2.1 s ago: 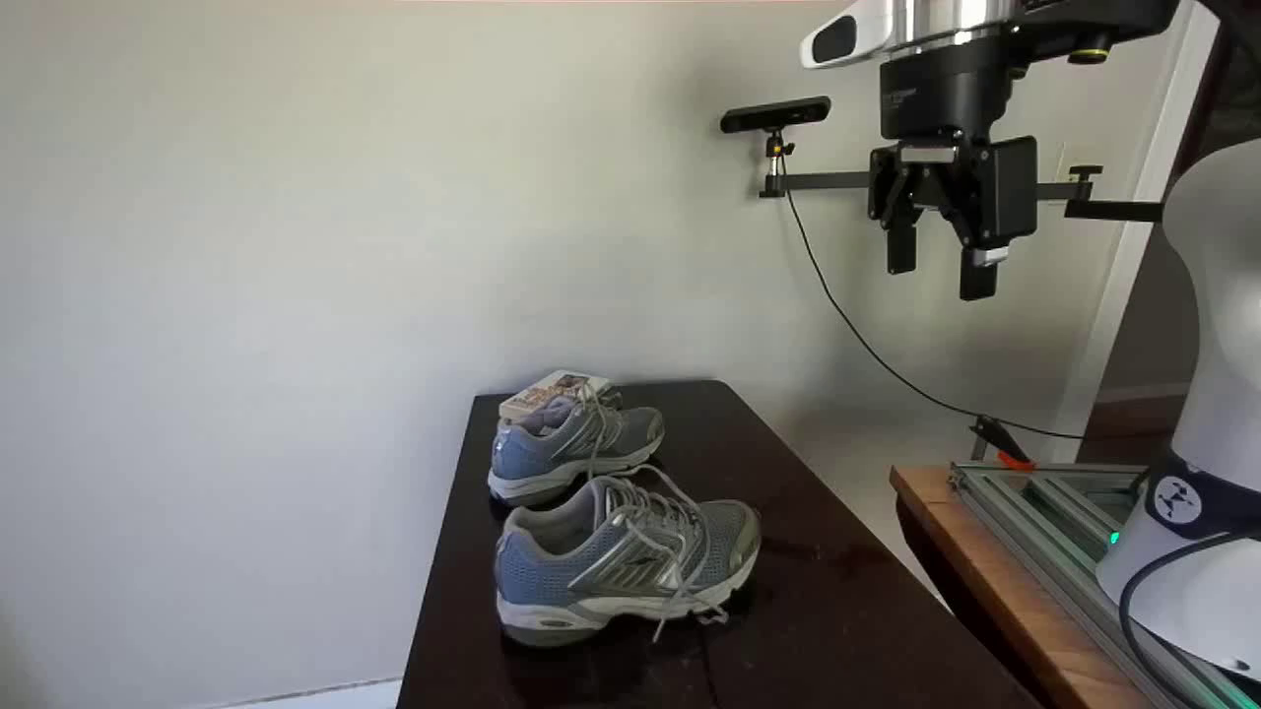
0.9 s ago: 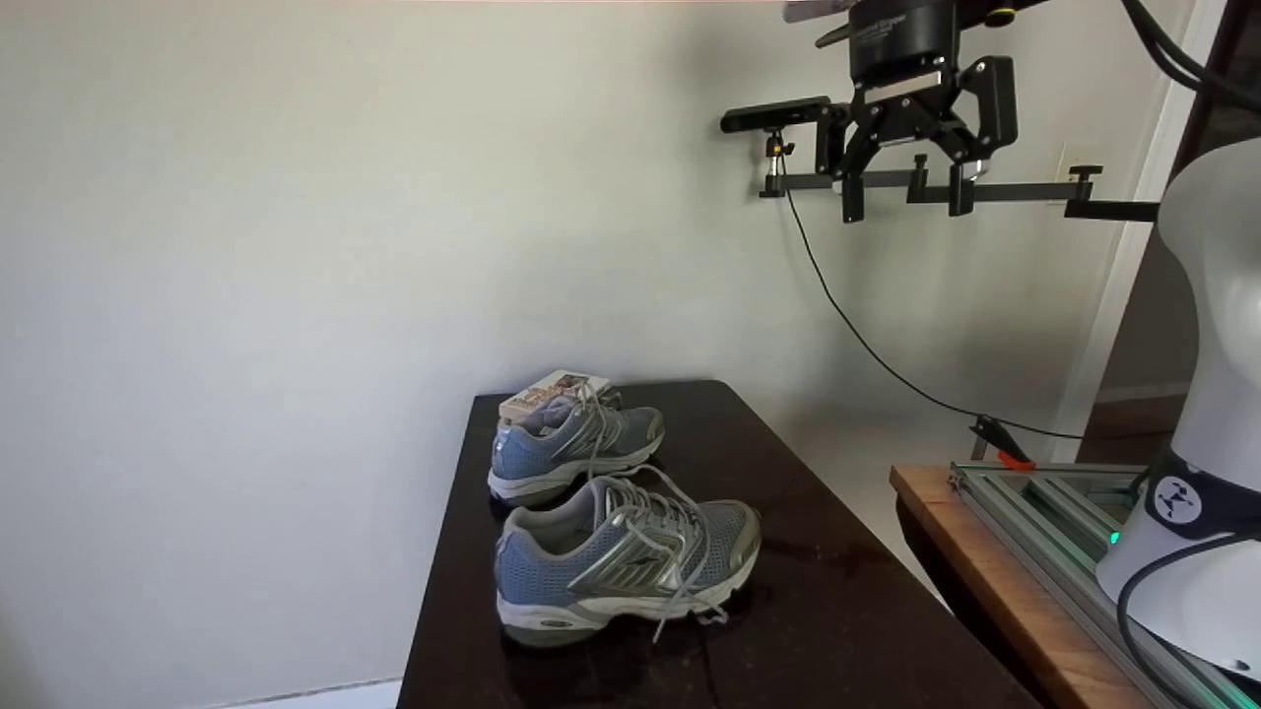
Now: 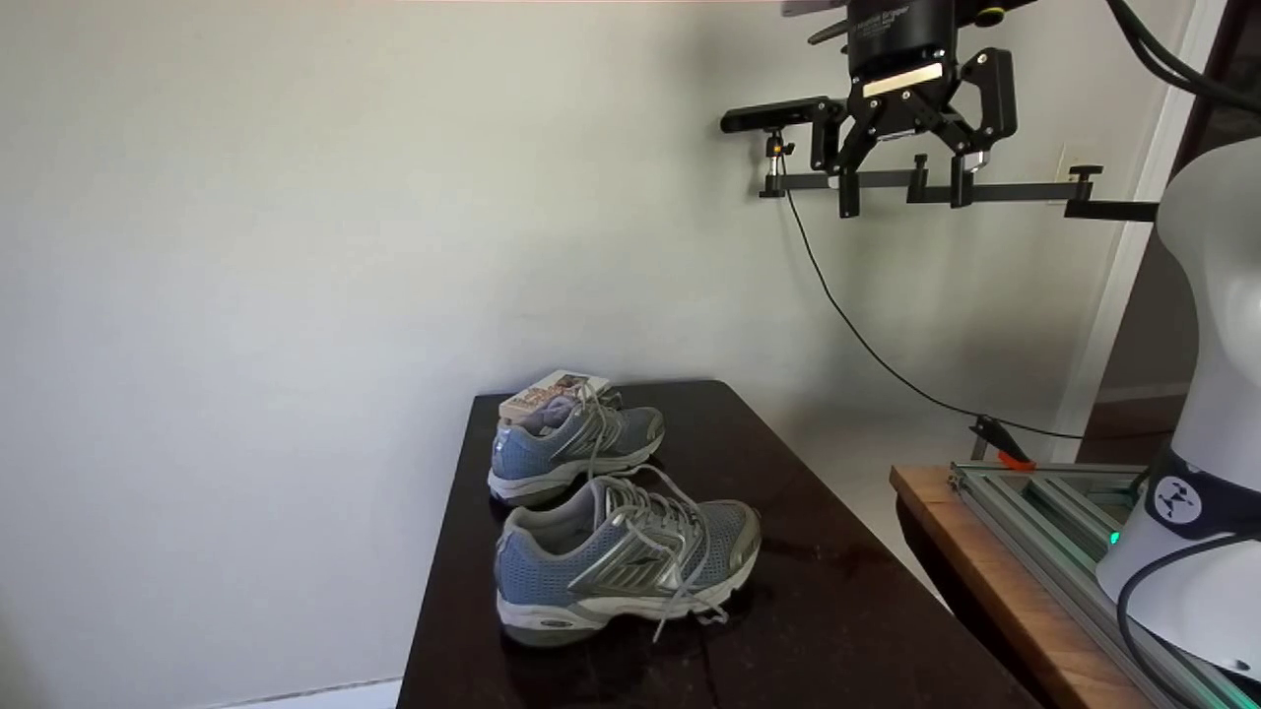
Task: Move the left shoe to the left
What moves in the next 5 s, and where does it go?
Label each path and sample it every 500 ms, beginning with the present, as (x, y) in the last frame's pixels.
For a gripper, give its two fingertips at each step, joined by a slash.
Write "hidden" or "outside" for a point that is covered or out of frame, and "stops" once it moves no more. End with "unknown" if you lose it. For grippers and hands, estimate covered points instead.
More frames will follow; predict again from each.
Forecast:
gripper: (854, 216)/(956, 206) (853, 220)/(951, 209) (742, 301)/(786, 303) (671, 373)/(660, 389) (662, 383)/(635, 394) (635, 449)/(571, 456) (652, 440)/(579, 440) (683, 428)/(612, 431) (694, 428)/(624, 434) (699, 439)/(634, 444) (676, 452)/(634, 453)

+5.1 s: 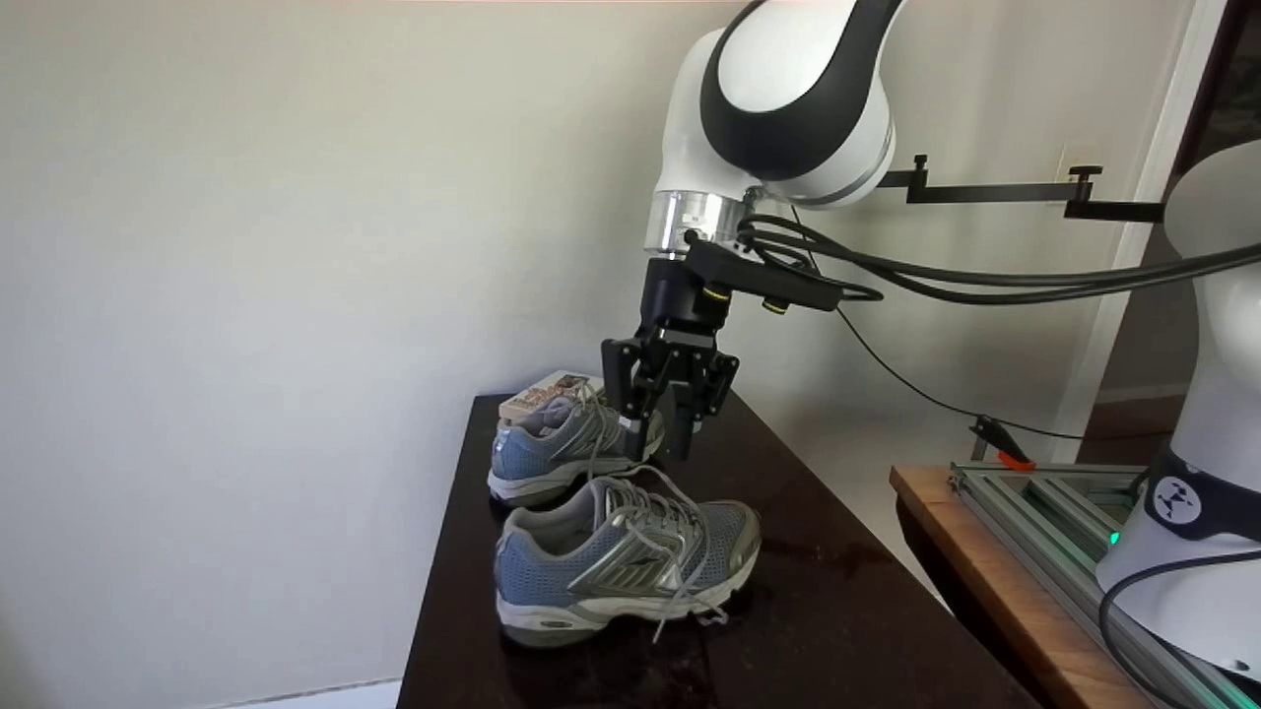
blue and grey sneaker: (625, 563) (625, 563) (625, 563) (625, 563) (625, 563) (625, 563) (626, 563) (639, 557) (660, 548) (664, 521) (657, 484)
gripper: (675, 456)/(633, 457) (668, 480)/(624, 483) (649, 492)/(625, 494) (643, 498)/(615, 500) (641, 503)/(621, 505) (643, 504)/(621, 506) (640, 508)/(626, 509) (635, 509)/(632, 509) (673, 497)/(669, 497) (677, 450)/(673, 450) (681, 421)/(678, 421)

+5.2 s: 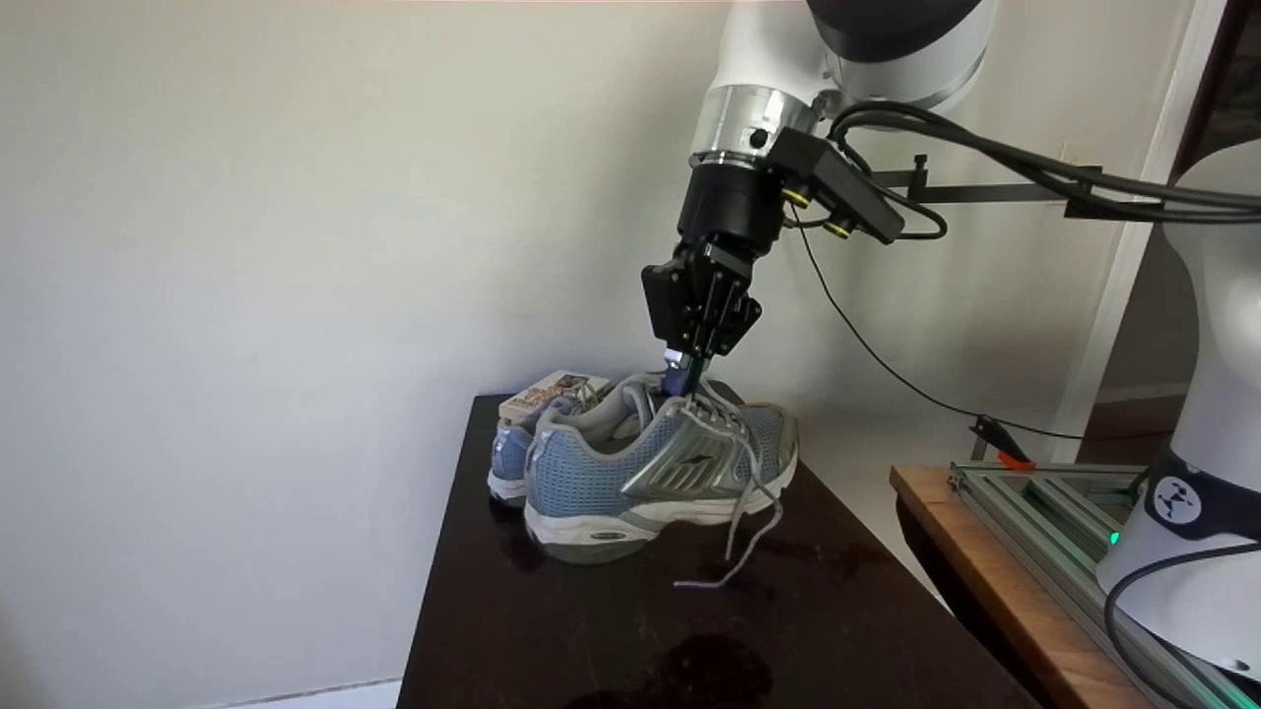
blue and grey sneaker: (654, 469) (659, 421) (696, 383) (684, 367) (666, 433) (651, 512) (647, 588) (635, 644) (638, 664) (664, 667) (690, 671)
gripper: (678, 400)/(675, 399) (681, 353)/(678, 352) (711, 327)/(708, 325) (697, 304)/(694, 302) (681, 364)/(678, 362) (671, 428)/(669, 427) (678, 511)/(675, 510) (658, 585)/(653, 584) (632, 640)/(627, 640) (627, 658)/(606, 660) (694, 647)/(632, 672)

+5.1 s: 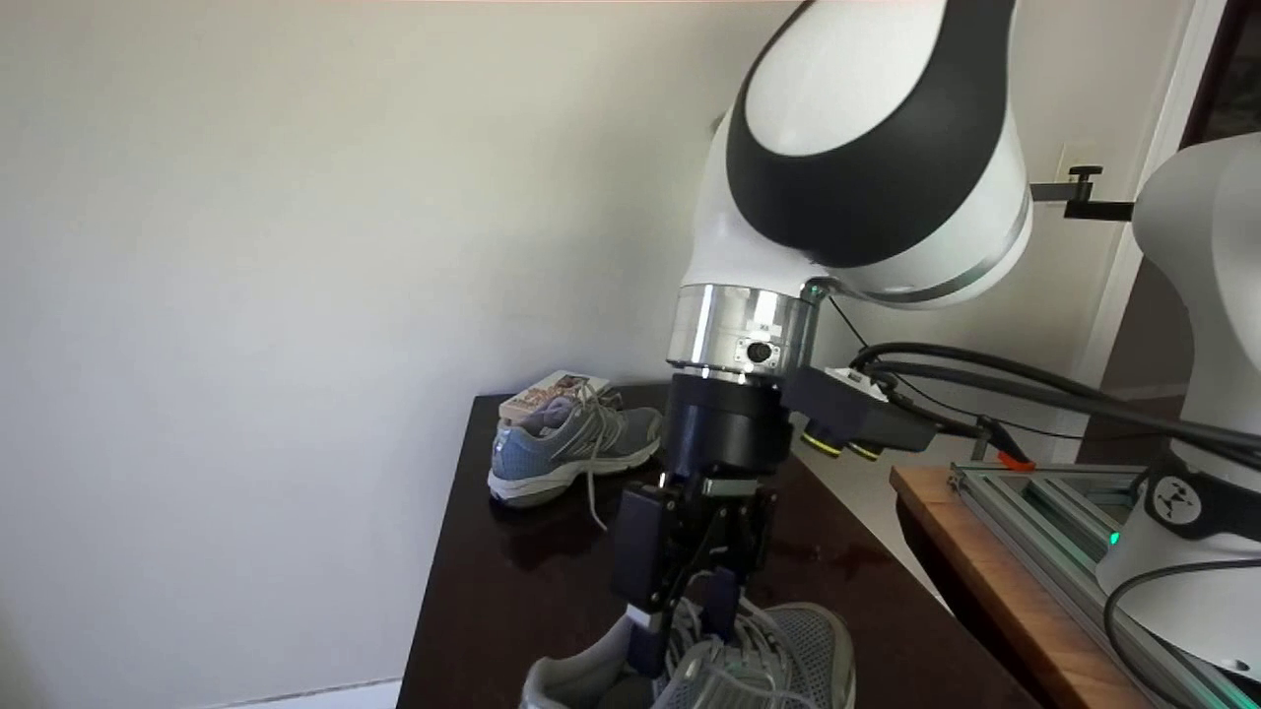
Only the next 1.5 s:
gripper: (709, 641)/(645, 670) (740, 576)/(672, 610) (737, 536)/(675, 563) (755, 437)/(732, 460)

